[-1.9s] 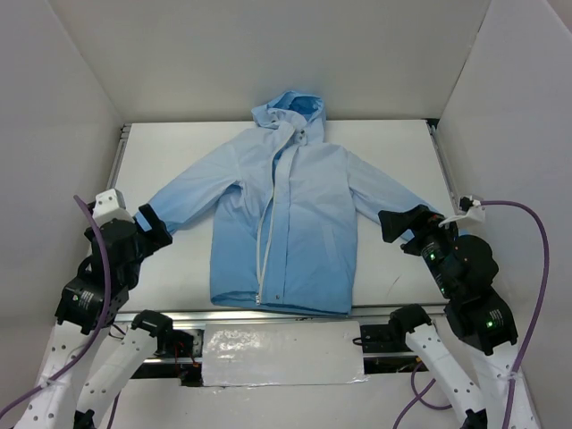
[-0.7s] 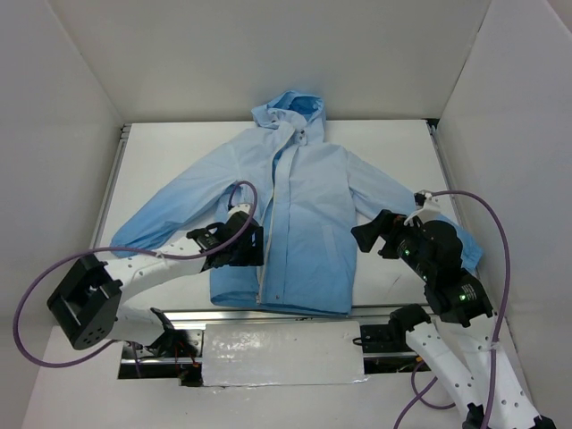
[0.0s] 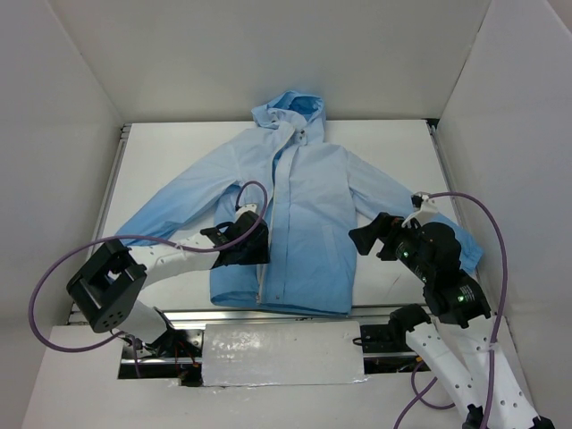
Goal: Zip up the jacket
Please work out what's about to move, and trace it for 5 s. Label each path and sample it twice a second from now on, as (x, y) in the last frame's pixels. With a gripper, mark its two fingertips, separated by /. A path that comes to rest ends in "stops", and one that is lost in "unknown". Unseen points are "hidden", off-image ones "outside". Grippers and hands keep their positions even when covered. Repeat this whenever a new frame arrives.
robot's left gripper: (250, 258)/(268, 257) (228, 244)/(251, 239) (203, 241)/(228, 235) (201, 248)/(226, 244) (209, 250)/(233, 247) (215, 254)/(238, 252) (233, 257)/(254, 257) (256, 268)/(271, 268) (262, 271)/(276, 271) (267, 273)/(280, 273) (275, 275)/(275, 275)
robot's right gripper: (351, 231)/(376, 233) (322, 249)/(340, 250) (280, 282)/(300, 283) (269, 280)/(283, 282) (270, 281)/(276, 282) (275, 285)/(275, 285) (280, 270)/(280, 270) (291, 274)/(291, 274) stops

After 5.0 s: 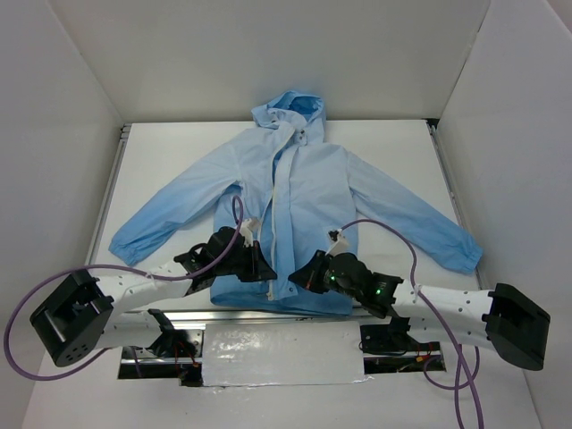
robot's left gripper: (275, 275)/(275, 275) (277, 271)/(277, 271) (282, 265)/(282, 265) (286, 266)/(286, 266) (287, 264)/(287, 264) (265, 252)/(280, 253) (243, 271)/(260, 271) (258, 273)/(260, 273) (223, 240)/(223, 240) (247, 253)/(247, 253) (292, 267)/(294, 268)
robot's right gripper: (290, 276)/(290, 276) (299, 279)/(309, 281) (284, 284)/(296, 284) (279, 285)/(289, 284) (282, 287)/(283, 287) (289, 281)/(291, 281) (305, 277)/(306, 277) (309, 276)/(311, 276) (311, 277)/(312, 277) (313, 277)/(315, 277) (319, 277)/(321, 277)

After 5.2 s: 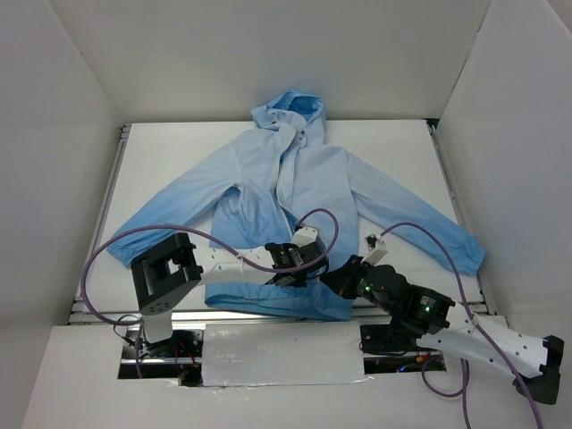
robot's left gripper: (293, 276)/(298, 277) (287, 263)/(306, 267) (259, 270)/(277, 272) (236, 269)/(262, 266) (256, 274)/(263, 273) (199, 233)/(199, 233) (266, 252)/(266, 252) (283, 278)/(299, 284) (278, 264)/(300, 269) (293, 276)/(314, 279) (295, 281)/(315, 281)
robot's right gripper: (322, 277)/(323, 277) (326, 276)/(328, 277) (326, 276)/(328, 277) (326, 277)/(327, 278) (326, 277)/(327, 278) (327, 277)/(328, 277) (327, 277)/(328, 277) (332, 276)/(334, 277) (337, 272)/(339, 272) (345, 267)/(346, 268) (347, 267)/(348, 267)

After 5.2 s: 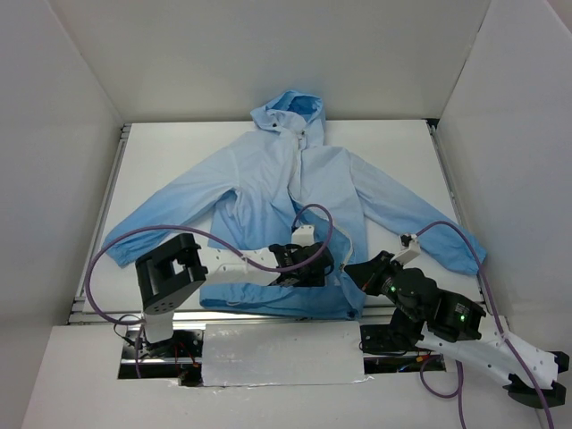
robot's left gripper: (299, 279)/(319, 280) (299, 278)/(299, 278) (253, 261)/(253, 261) (227, 290)/(240, 289) (249, 280)/(269, 282) (239, 289)/(263, 293) (244, 291)/(266, 296) (239, 298)/(260, 303) (245, 289)/(268, 294) (240, 294)/(262, 299) (240, 300)/(259, 305)
robot's right gripper: (347, 267)/(348, 267) (349, 267)/(351, 267) (347, 268)/(348, 268) (332, 273)/(333, 273) (329, 273)/(330, 273) stops

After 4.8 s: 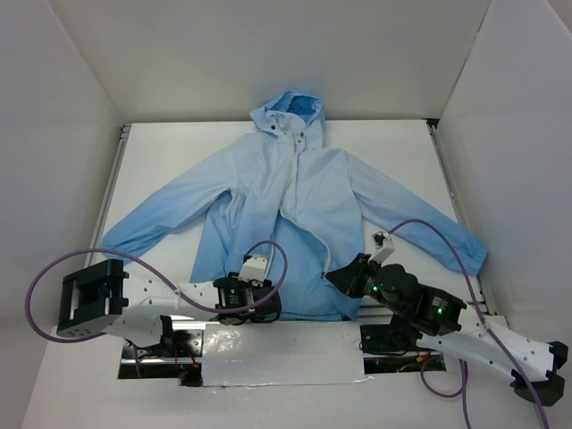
robot's left gripper: (238, 300)/(259, 305) (250, 300)/(260, 302) (247, 294)/(269, 298) (238, 294)/(259, 299) (248, 299)/(260, 302) (257, 299)/(257, 299) (265, 282)/(266, 282) (275, 278)/(276, 278) (272, 268)/(272, 268) (277, 270)/(278, 270) (284, 263)/(285, 263)
robot's right gripper: (328, 275)/(329, 275) (327, 275)/(329, 275) (326, 275)/(328, 275) (324, 276)/(326, 276) (324, 276)/(326, 276) (324, 276)/(325, 276) (308, 282)/(310, 282) (299, 283)/(300, 284) (298, 279)/(300, 279) (296, 273)/(298, 272) (293, 272)/(294, 271)

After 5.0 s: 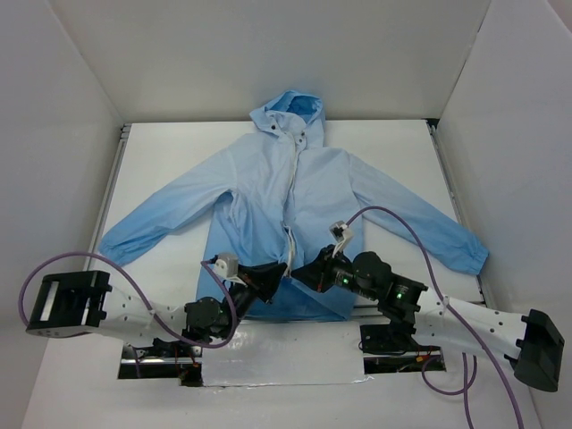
robot's left gripper: (284, 262)/(285, 262) (292, 270)/(316, 279) (291, 283)/(318, 291) (294, 292)/(315, 296) (292, 294)/(309, 297) (303, 297)/(303, 297) (293, 283)/(294, 283) (296, 264)/(296, 264) (297, 257)/(297, 257) stops
robot's right gripper: (292, 272)/(294, 271) (333, 257)/(335, 258) (355, 252)/(357, 253) (359, 254)/(361, 254) (358, 254)/(360, 255) (355, 256)/(358, 257) (344, 260)/(346, 260) (314, 270)/(316, 269) (310, 270)/(312, 269) stops

